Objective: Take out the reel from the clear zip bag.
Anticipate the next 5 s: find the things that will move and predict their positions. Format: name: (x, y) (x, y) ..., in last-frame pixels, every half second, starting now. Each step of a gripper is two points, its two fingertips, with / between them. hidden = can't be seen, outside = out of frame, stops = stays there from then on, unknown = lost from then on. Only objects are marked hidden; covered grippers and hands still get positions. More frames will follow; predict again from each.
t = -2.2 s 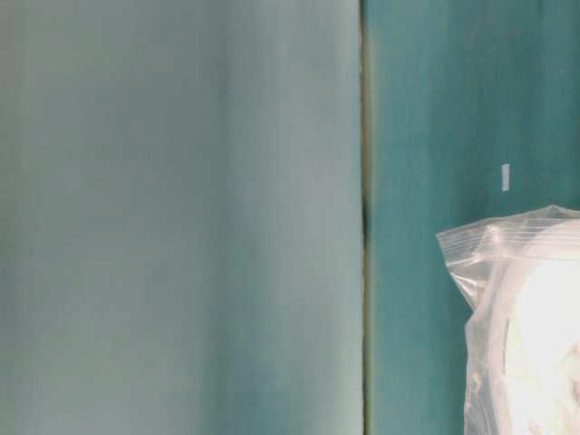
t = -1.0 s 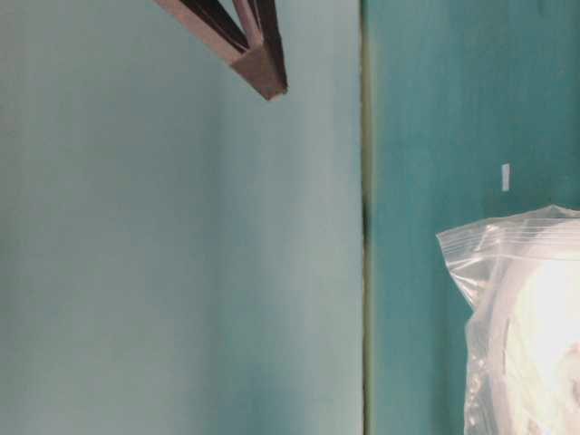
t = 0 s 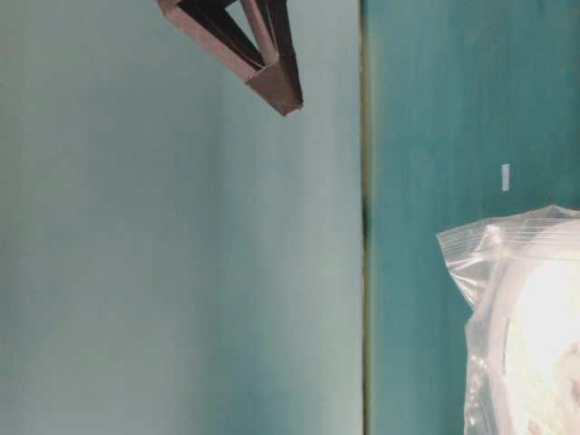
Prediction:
white component reel: (539, 335) (539, 335) (539, 335) (539, 334) (539, 333) (539, 332) (539, 332) (539, 330) (539, 327) stops
black robot gripper: (292, 112)/(297, 107) (296, 112)/(302, 107) (298, 111)/(304, 106) (305, 111)/(311, 105) (398, 128)/(402, 112) (491, 146)/(493, 120) (550, 185)/(552, 150) (542, 245)/(549, 213) (549, 245)/(554, 218) (557, 234)/(558, 206) (560, 227)/(562, 192)

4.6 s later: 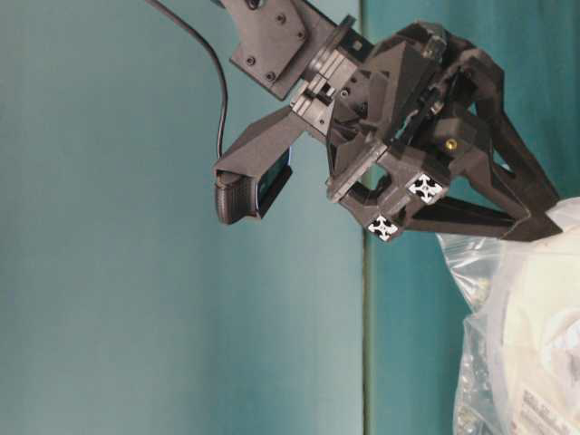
white component reel: (538, 324) (538, 324) (540, 337) (542, 344) (544, 351) (545, 352) (542, 330) (539, 280) (537, 215) (535, 149) (534, 106)
clear zip bag: (518, 321) (518, 321) (519, 326) (519, 330) (517, 336) (515, 340) (515, 334) (517, 328) (517, 326) stops
black robot gripper: (558, 232)/(559, 203) (561, 226)/(563, 190) (543, 267)/(554, 235) (551, 285)/(560, 248) (561, 290)/(567, 261) (571, 280)/(573, 260) (574, 235)/(575, 214) (575, 184)/(576, 165) outside outside outside

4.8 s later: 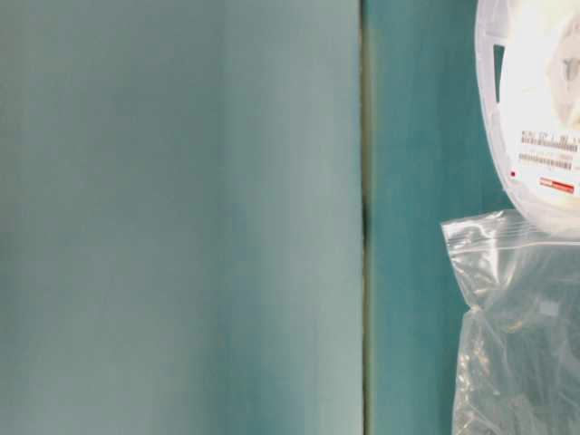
white component reel: (534, 111) (533, 100) (533, 90) stops

